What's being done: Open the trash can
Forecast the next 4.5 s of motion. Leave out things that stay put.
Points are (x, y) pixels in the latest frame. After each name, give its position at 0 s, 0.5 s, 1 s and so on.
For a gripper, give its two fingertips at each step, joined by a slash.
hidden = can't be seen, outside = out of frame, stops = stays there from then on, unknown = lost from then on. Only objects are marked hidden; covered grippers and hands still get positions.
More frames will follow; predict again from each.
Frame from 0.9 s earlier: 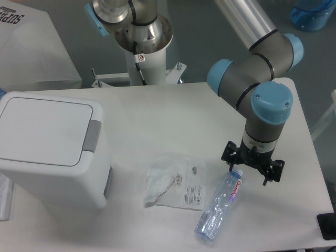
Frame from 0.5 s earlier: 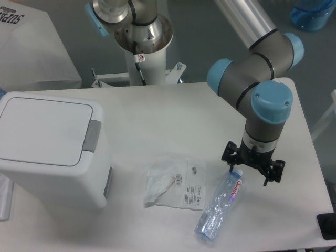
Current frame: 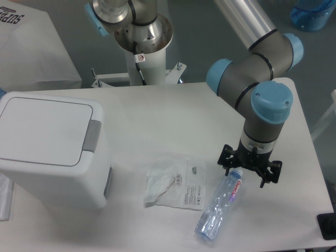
white trash can lid: (44, 131) (44, 131) (44, 131) (44, 131) (44, 131) (44, 131) (6, 107) (5, 114) stops
gripper: (257, 193)/(225, 182) (244, 198)/(210, 192) (206, 199)/(170, 191) (163, 174)/(124, 162) (134, 163)/(96, 149) (129, 165)/(91, 150) (125, 166)/(88, 151) (143, 168)/(104, 154) (216, 197)/(177, 189) (269, 192)/(232, 187)

